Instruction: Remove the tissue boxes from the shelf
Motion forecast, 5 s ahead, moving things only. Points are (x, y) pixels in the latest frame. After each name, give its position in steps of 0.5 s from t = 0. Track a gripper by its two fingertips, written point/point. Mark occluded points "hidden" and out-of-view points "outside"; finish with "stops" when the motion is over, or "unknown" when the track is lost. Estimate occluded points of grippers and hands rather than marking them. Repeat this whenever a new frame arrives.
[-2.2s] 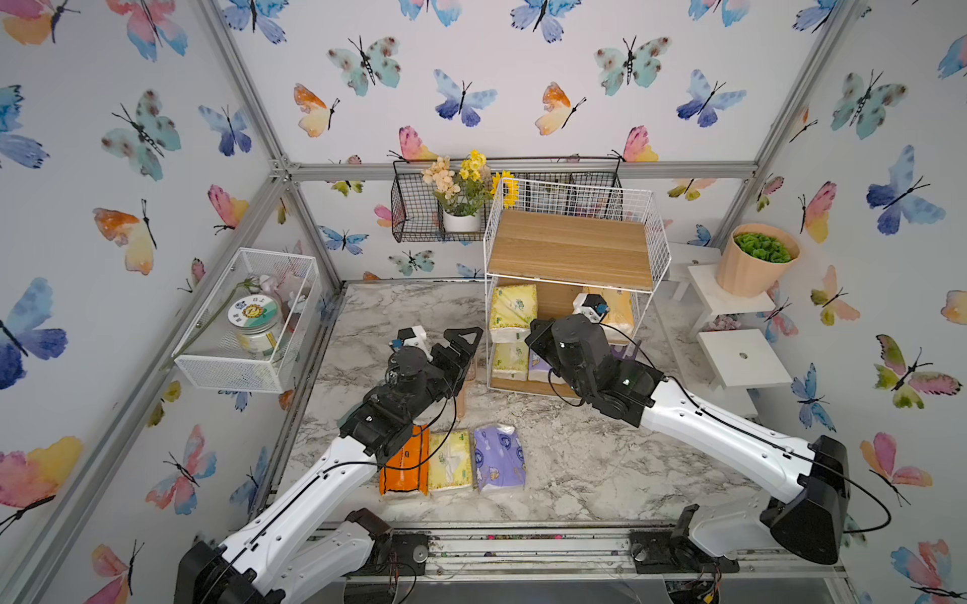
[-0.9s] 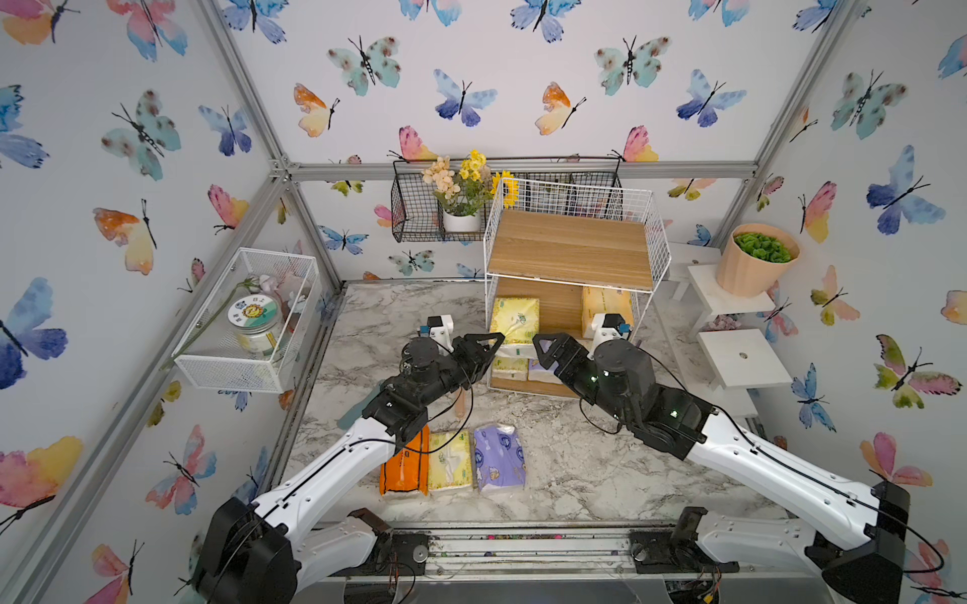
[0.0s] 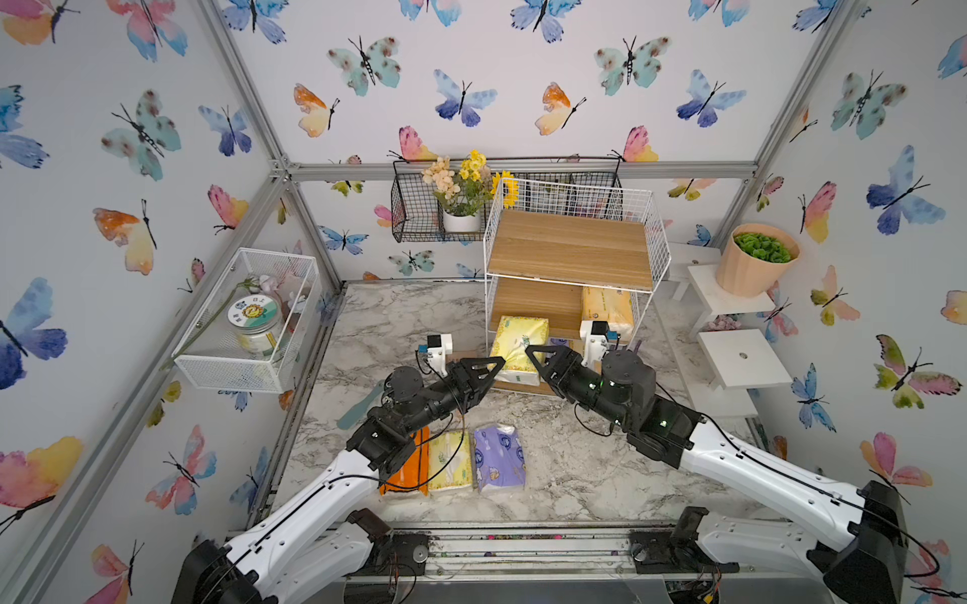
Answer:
yellow tissue pack: (520, 347) (523, 359) (538, 403) (553, 447) (555, 456) (554, 456) (539, 452) (521, 453) (511, 455) stops
purple tissue pack: (499, 456) (499, 456) (499, 456) (499, 456) (499, 456) (499, 456) (494, 457) (478, 458) (467, 459) stops
yellow tissue pack: (450, 461) (450, 461) (450, 461) (450, 461) (450, 461) (450, 461) (449, 461) (434, 461) (423, 462) stops
bright orange tissue pack: (405, 459) (405, 459) (405, 459) (405, 459) (405, 459) (405, 459) (405, 459) (390, 460) (379, 461) stops
robot's left gripper: (502, 370)/(504, 362) (495, 382)/(503, 361) (455, 397)/(468, 369) (447, 409)/(462, 379) (446, 409)/(462, 380) (447, 408)/(462, 378) (449, 413)/(463, 383) (448, 406)/(461, 377) (472, 379)/(487, 354) (544, 374)/(565, 362) (566, 336)/(586, 327)
robot's right gripper: (528, 347)/(534, 356) (531, 360)/(536, 365) (552, 421)/(560, 423) (563, 456)/(571, 459) (557, 459)/(578, 465) (562, 452)/(584, 460) (541, 451)/(554, 453) (516, 451)/(528, 452) (536, 429)/(558, 436) (615, 381)/(634, 395) (665, 369)/(682, 385)

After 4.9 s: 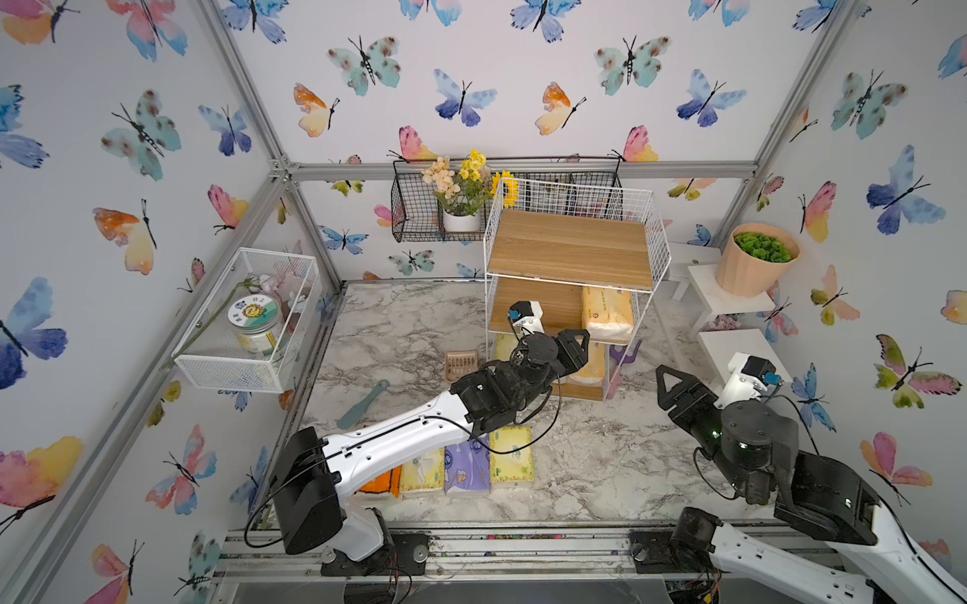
pale orange tissue pack: (607, 313) (607, 313) (607, 313) (607, 314) (592, 326) (584, 332) (582, 332) (583, 346) (584, 363) (586, 380) (577, 424)
robot's left gripper: (566, 341)/(585, 332) (575, 319)/(592, 310) (582, 317)/(592, 311) (591, 318)/(591, 317) (570, 335)/(571, 335) (562, 344)/(562, 343) (561, 344)/(562, 343) (561, 344)/(562, 343) (541, 352)/(562, 333) (498, 376)/(517, 354) (481, 397)/(497, 372)
robot's right gripper: (659, 369)/(677, 384) (674, 371)/(692, 387) (677, 372)/(695, 389) (667, 372)/(684, 389) (608, 369)/(629, 388) (607, 341)/(622, 365) (602, 331)/(611, 351) (595, 340)/(598, 349) (601, 345)/(602, 349) (604, 381)/(607, 383) (594, 427)/(598, 429)

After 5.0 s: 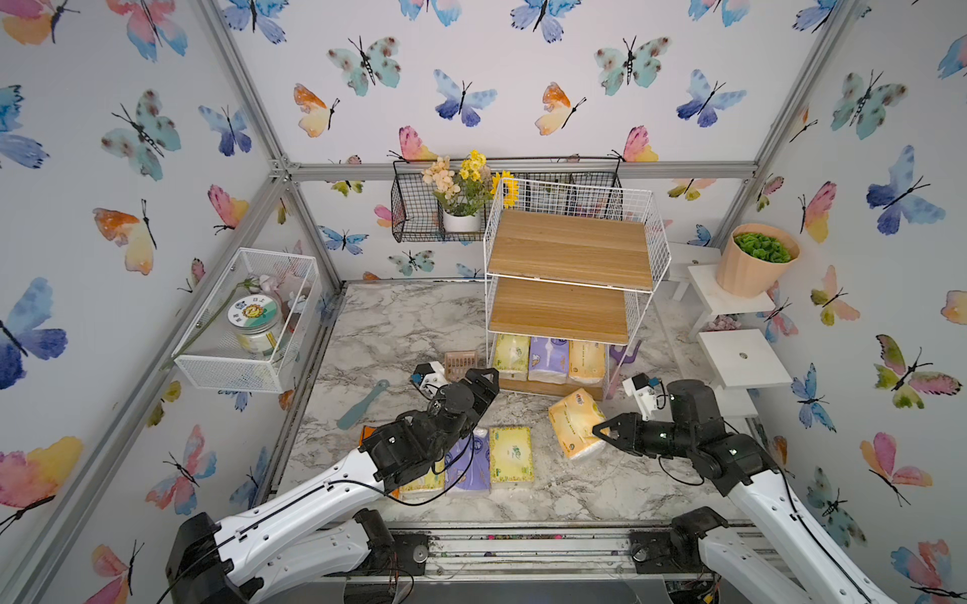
yellow tissue pack: (511, 455) (511, 455) (511, 455) (511, 455) (497, 456) (483, 456) stops
pale orange tissue pack: (577, 424) (573, 447) (570, 458) (568, 458) (541, 459) (527, 459) stops
purple tissue pack: (467, 459) (467, 459) (467, 459) (467, 459) (455, 461) (441, 461) stops
yellow tissue pack: (423, 462) (423, 462) (423, 462) (423, 462) (409, 462) (397, 462) stops
bright orange tissue pack: (379, 461) (379, 461) (379, 461) (379, 461) (366, 459) (352, 456) stops
robot's left gripper: (481, 397)/(497, 372) (476, 405)/(490, 379) (472, 404)/(486, 377) (471, 405)/(485, 379) (471, 405)/(485, 379) (470, 407)/(484, 380) (505, 409)/(516, 392) (535, 396)/(540, 382) (538, 385)/(540, 370) (537, 375)/(537, 367) (538, 370)/(538, 369)
robot's right gripper: (594, 427)/(598, 429) (585, 448)/(588, 451) (582, 440)/(601, 451) (580, 451)/(588, 455) (549, 460)/(554, 462) (534, 451)/(547, 455) (598, 409)/(613, 422) (636, 397)/(651, 413) (651, 402)/(666, 419) (653, 403)/(668, 421) (641, 406)/(656, 424)

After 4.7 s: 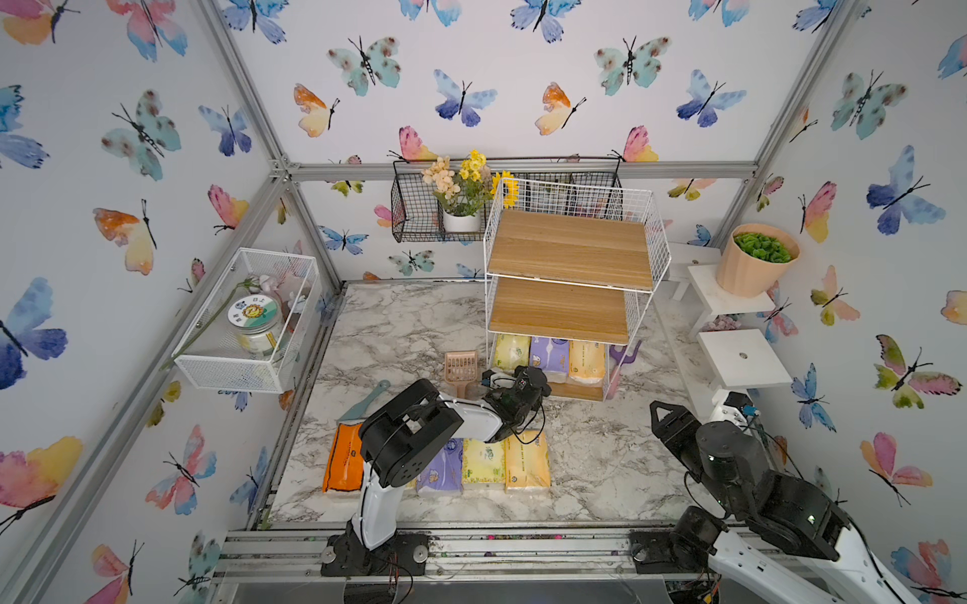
purple tissue pack: (548, 358) (548, 360) (547, 373) (547, 379) (547, 382) (548, 384) (548, 384) (554, 381) (569, 415) (577, 439) (581, 448)
robot's left gripper: (537, 371)/(538, 369) (539, 369)/(539, 368) (536, 382)/(536, 381) (537, 394)/(537, 393) (538, 399)/(538, 398) (538, 400)/(538, 399) (539, 402)/(539, 398) (522, 403)/(525, 373) (474, 409)/(483, 383) (463, 414)/(473, 387) (466, 418)/(476, 392)
robot's right gripper: (652, 403)/(667, 420) (625, 413)/(639, 431) (585, 414)/(596, 438) (573, 401)/(577, 428) (563, 388)/(566, 413) (558, 385)/(559, 406) (555, 388)/(556, 398) (561, 389)/(562, 395) (580, 426)/(584, 430) (582, 455)/(599, 469) (590, 452)/(607, 463)

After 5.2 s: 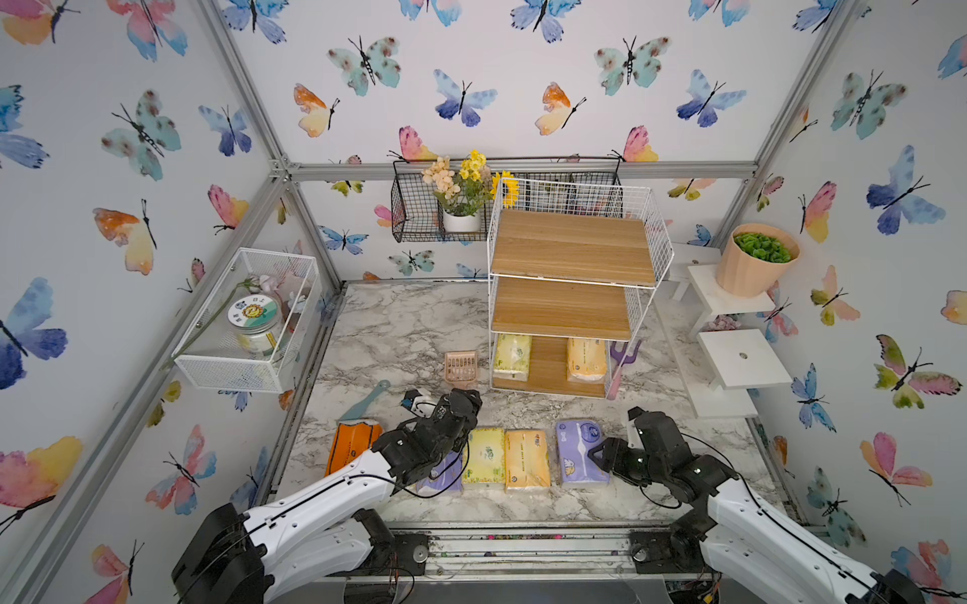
purple tissue pack: (582, 451) (570, 451) (561, 453) stops
yellow tissue pack: (511, 355) (511, 355) (511, 355) (511, 355) (511, 355) (511, 355) (512, 355) (515, 358) (519, 369) (526, 378) (534, 383)
robot's left gripper: (467, 418)/(477, 393) (468, 420)/(478, 396) (471, 424)/(481, 400) (496, 415)/(502, 399) (516, 392)/(520, 377) (511, 381)/(514, 368) (513, 377)/(514, 372) (516, 371)/(516, 370) (522, 378)/(522, 377) (527, 389)/(527, 388) (534, 393)/(534, 392)
robot's right gripper: (586, 450)/(601, 458) (573, 450)/(586, 453) (560, 456)/(571, 457) (585, 426)/(604, 433) (603, 403)/(623, 415) (613, 404)/(632, 417) (610, 402)/(630, 416) (604, 403)/(621, 418) (581, 404)/(593, 425) (565, 385)/(572, 408) (555, 377)/(561, 401)

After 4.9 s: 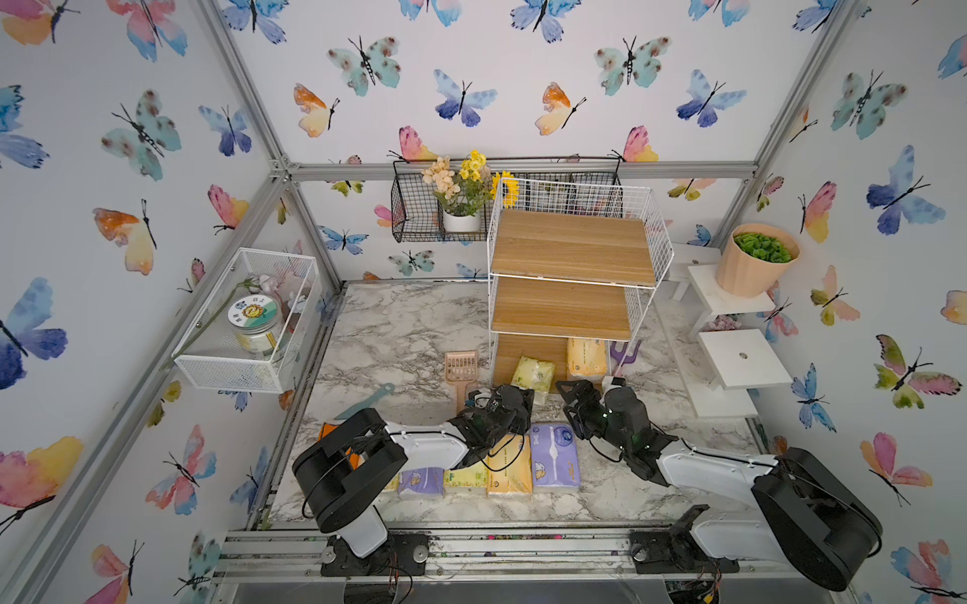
yellow tissue pack: (532, 382) (541, 385) (544, 386) (550, 390) (571, 405) (592, 421) (601, 438) (597, 454) (606, 460) (612, 465) (604, 462)
robot's left gripper: (532, 393)/(532, 392) (540, 392)/(540, 391) (545, 393)/(544, 392) (545, 401)/(544, 381) (515, 391)/(519, 370) (483, 410)/(493, 392) (481, 418)/(489, 398) (485, 418)/(493, 398) (499, 418)/(509, 400) (521, 418)/(532, 402) (532, 415)/(544, 400)
robot's right gripper: (556, 379)/(562, 402) (552, 374)/(557, 397) (551, 376)/(553, 393) (552, 377)/(553, 385) (565, 387)/(569, 392) (598, 409)/(605, 411) (604, 446)/(613, 448) (590, 457)/(609, 462) (613, 439)/(647, 458) (616, 447)/(636, 471) (609, 440)/(632, 465)

